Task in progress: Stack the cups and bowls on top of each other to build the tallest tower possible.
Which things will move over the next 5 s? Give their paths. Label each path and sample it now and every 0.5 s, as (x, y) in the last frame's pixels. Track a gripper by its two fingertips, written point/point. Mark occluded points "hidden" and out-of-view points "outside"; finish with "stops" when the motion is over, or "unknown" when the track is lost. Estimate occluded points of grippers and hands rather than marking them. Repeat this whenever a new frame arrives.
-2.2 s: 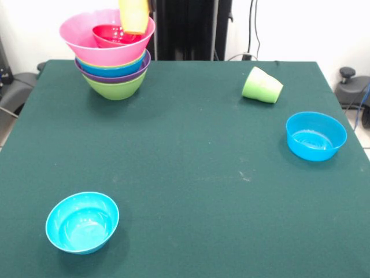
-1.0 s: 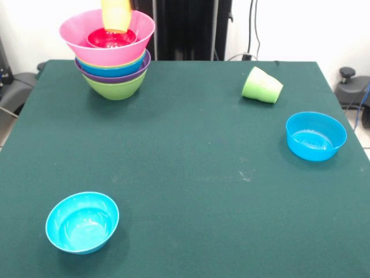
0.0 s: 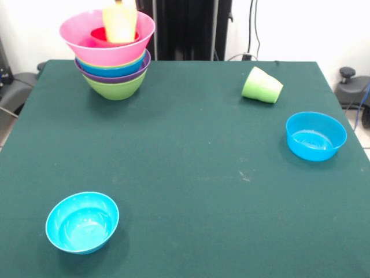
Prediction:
yellow cup: (120, 25) (108, 32) stops
gripper: (138, 6)/(123, 3) (140, 6)/(124, 4) (143, 7)/(127, 4) (176, 12)/(158, 10) (196, 19)/(176, 18) (221, 41)/(199, 40) (254, 55)/(233, 55) (256, 59)/(235, 59) (250, 72)/(230, 71) (248, 83)/(227, 82) (253, 89)/(231, 88)

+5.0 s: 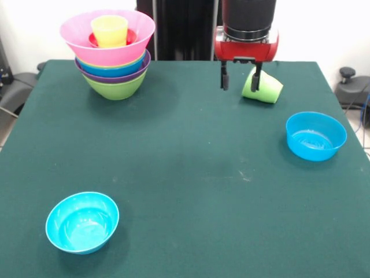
gripper: (254, 89)/(232, 88) (276, 90)/(253, 89) (278, 99)/(256, 98) (276, 109)/(255, 107) (272, 109)/(252, 107) (277, 106)/(257, 104) (288, 101)/(266, 98) (305, 100)/(283, 98) (312, 108)/(290, 105) (317, 111)/(296, 107) (318, 114)/(298, 109)

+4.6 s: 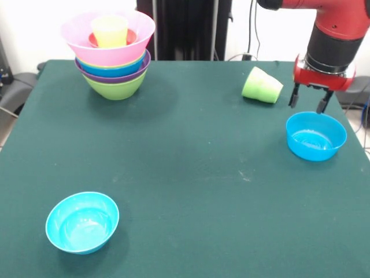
translucent blue bowl: (316, 136) (316, 136) (316, 136) (316, 136) (316, 136) (316, 136) (316, 136) (318, 134) (314, 130) (309, 128) (313, 129)
gripper: (318, 112)/(298, 107) (318, 114)/(298, 109) (323, 121)/(301, 115) (341, 132)/(317, 126) (345, 138)/(322, 132) (353, 138)/(330, 132) (352, 139)/(330, 133) (350, 143)/(329, 136) (346, 154)/(326, 148) (342, 156)/(322, 149) (339, 152)/(330, 149)

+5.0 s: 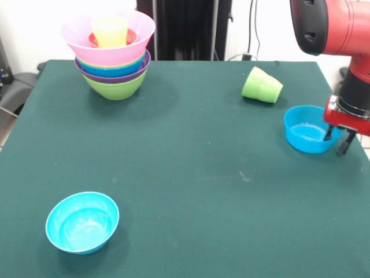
translucent blue bowl: (313, 129) (316, 133) (295, 109) (258, 81) (222, 58) (223, 35) (228, 16) (223, 5) (212, 2) (200, 1) (190, 2)
gripper: (339, 152)/(330, 149) (342, 147)/(342, 147) (336, 123)/(336, 123) (280, 93)/(280, 93) (243, 66)/(243, 66) (250, 41)/(250, 41) (261, 14)/(261, 14) (254, 2)/(254, 2) outside outside outside

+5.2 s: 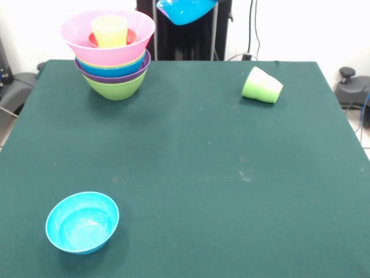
translucent blue bowl: (187, 3) (174, 2) (166, 1) (156, 0) (146, 0) (143, 0) (142, 0) (123, 0) (110, 1) (106, 4) (100, 9)
gripper: outside outside outside outside outside outside outside outside outside outside (125, 4)/(125, 4)

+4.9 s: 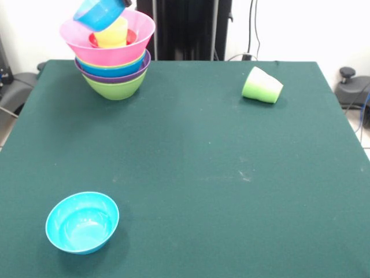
translucent blue bowl: (101, 9) (92, 9) (87, 7) (101, 9) (131, 20) (131, 20) (131, 20) (131, 20) (131, 18) (131, 14) (130, 10)
gripper: (125, 4)/(125, 4) (116, 5)/(116, 5) (112, 3)/(112, 3) (124, 2)/(124, 2) (142, 5)/(126, 7) (146, 8)/(130, 10) (155, 12)/(138, 14) (153, 11)/(137, 13) (142, 15)/(126, 15) (138, 15)/(122, 15) (138, 12)/(123, 12)

